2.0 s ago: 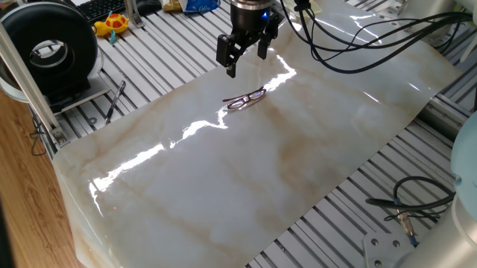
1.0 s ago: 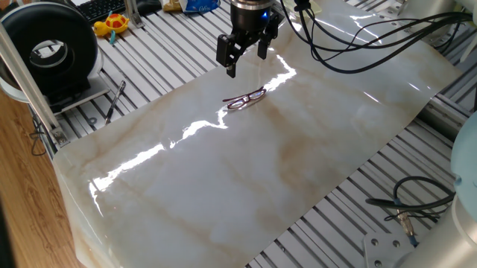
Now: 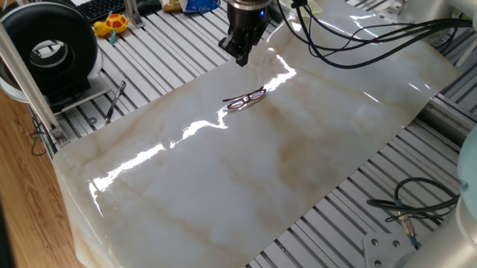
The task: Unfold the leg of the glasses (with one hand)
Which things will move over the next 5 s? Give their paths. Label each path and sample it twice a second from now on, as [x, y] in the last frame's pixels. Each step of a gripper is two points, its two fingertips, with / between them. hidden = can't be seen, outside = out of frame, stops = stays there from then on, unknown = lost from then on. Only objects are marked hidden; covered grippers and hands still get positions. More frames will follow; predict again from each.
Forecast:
gripper: [240, 63]/[240, 63] [240, 70]/[241, 70] [242, 72]/[242, 72] [239, 78]/[239, 77] [232, 80]/[238, 74] [234, 83]/[237, 77] [231, 84]/[234, 76] [233, 88]/[235, 78] [238, 89]/[238, 79] [241, 91]/[241, 82] [244, 89]/[243, 80]

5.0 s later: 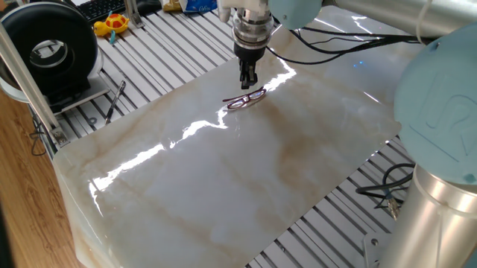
gripper: [244, 89]/[243, 80] [244, 90]/[243, 82] [247, 93]/[245, 85] [244, 97]/[242, 89] [242, 98]/[240, 91] [241, 98]/[239, 91] [242, 100]/[240, 92] [241, 101]/[239, 94] [240, 102]/[239, 95] [239, 99]/[238, 99] [241, 95]/[241, 95]

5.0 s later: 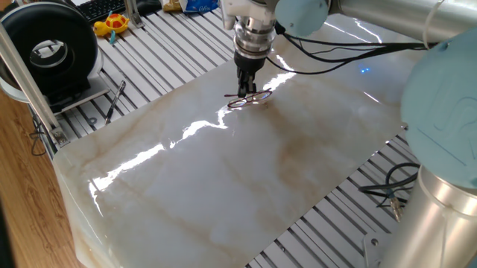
dark red-framed glasses: [249, 98] [253, 94] [256, 91] [258, 89] [255, 87] [251, 88] [248, 87] [247, 86] [244, 87] [241, 89] [239, 91]
gripper: [241, 95]/[241, 95] [244, 87]/[244, 87] [245, 84]/[245, 84] [243, 80]/[243, 80] [240, 78]/[240, 78] [236, 78]/[236, 77] [233, 77]/[233, 76] [232, 76]/[232, 76] [230, 77]/[230, 76] [226, 79]/[226, 78] [225, 81]/[225, 81]

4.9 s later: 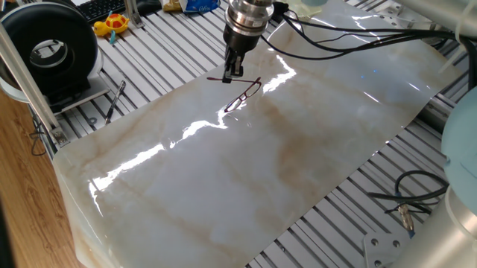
dark red-framed glasses: [239, 91] [239, 92] [240, 92] [250, 97] stops
gripper: [225, 81]/[225, 81] [225, 82]/[225, 82] [225, 83]/[225, 81] [226, 84]/[226, 78] [228, 84]/[227, 77] [226, 81]/[226, 81] [226, 84]/[226, 84] [229, 87]/[229, 87] [232, 86]/[232, 85] stops

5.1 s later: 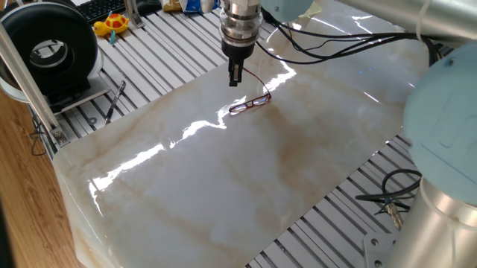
dark red-framed glasses: [253, 98] [253, 98] [253, 98] [253, 97] [253, 97] [255, 94] [257, 92] [258, 92] [260, 91] stops
gripper: [233, 85]/[233, 84] [226, 86]/[226, 85] [226, 87]/[226, 87] [235, 88]/[235, 87] [243, 86]/[243, 86] [250, 85]/[250, 84] [253, 86]/[253, 85] [256, 87]/[256, 87] [260, 90]/[260, 90] [257, 91]/[257, 90] [251, 90]/[250, 85]

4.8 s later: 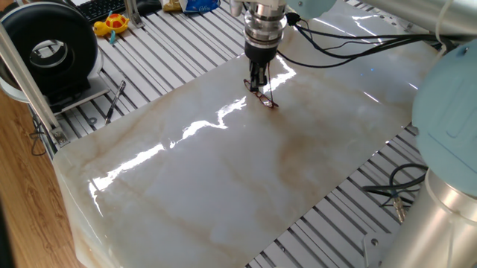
gripper: [252, 90]/[252, 89] [247, 92]/[247, 77] [242, 94]/[245, 71] [241, 92]/[244, 70] [244, 91]/[248, 70] [245, 91]/[252, 72] [248, 91]/[255, 72] [248, 92]/[256, 72] [249, 93]/[257, 74] [249, 97]/[257, 77] [253, 97]/[261, 77]

